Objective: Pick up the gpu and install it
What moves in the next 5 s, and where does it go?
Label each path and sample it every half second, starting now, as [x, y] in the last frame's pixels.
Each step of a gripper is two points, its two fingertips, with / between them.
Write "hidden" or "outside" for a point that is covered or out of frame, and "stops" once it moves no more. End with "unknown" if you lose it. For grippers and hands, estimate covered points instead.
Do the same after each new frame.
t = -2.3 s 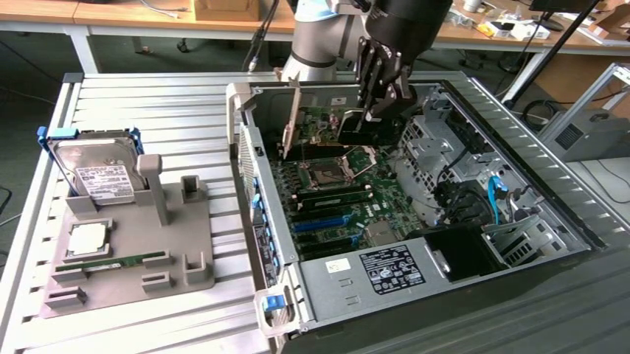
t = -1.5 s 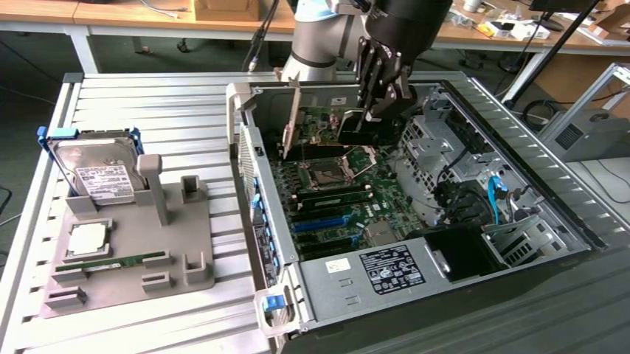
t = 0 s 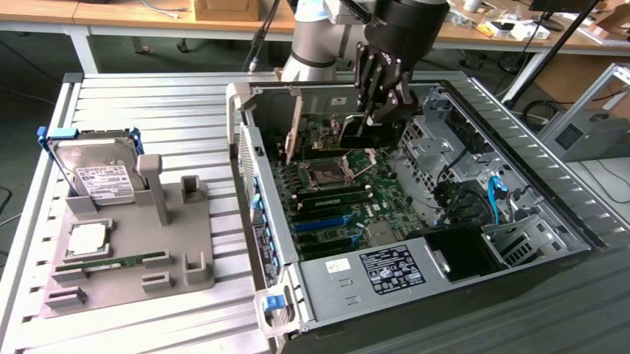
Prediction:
green graphics card with black cooler: [345, 131] [345, 135] [345, 135] [345, 138] [344, 141] [342, 146] [341, 150] [341, 153] [341, 156] [341, 161] [341, 165]
gripper: [372, 109]/[376, 117] [372, 112]/[376, 119] [372, 113]/[376, 120] [371, 115]/[375, 123] [370, 119]/[374, 127] [369, 124]/[372, 131] [367, 129]/[371, 136] [366, 130]/[370, 138] [368, 135]/[372, 142] [370, 140]/[374, 148] [371, 141]/[375, 149]

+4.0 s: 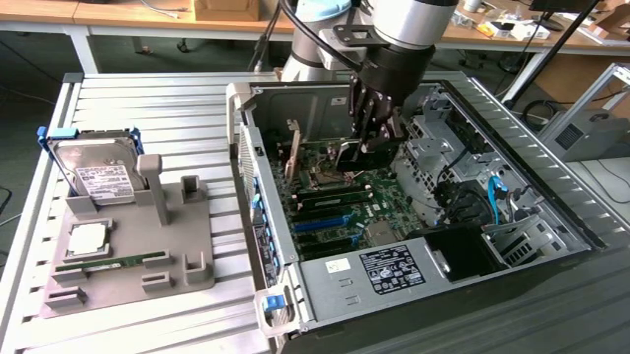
green graphics card with black cooler: [341, 156] [341, 161] [341, 165] [341, 169] [341, 173] [340, 176] [339, 179] [338, 182] [337, 185] stops
gripper: [368, 135]/[372, 142] [370, 140]/[374, 148] [371, 141]/[375, 149] [369, 145]/[373, 153] [368, 149]/[372, 157] [366, 154]/[370, 162] [364, 160]/[368, 168] stops

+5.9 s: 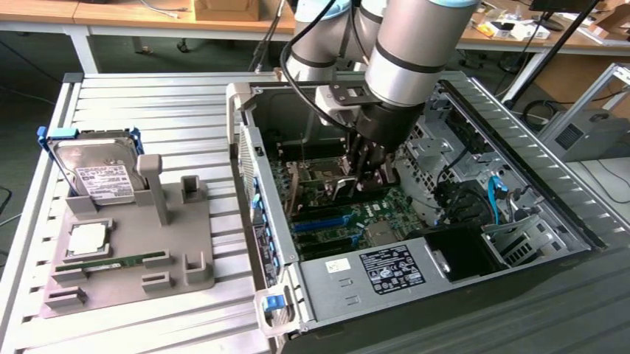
green graphics card with black cooler: [338, 193] [336, 195] [335, 197] [335, 200] [334, 200] stops
gripper: [366, 168]/[369, 176] [366, 170]/[369, 178] [364, 174]/[368, 182] [363, 176]/[367, 184] [362, 177]/[366, 185] [361, 178]/[364, 186] stops

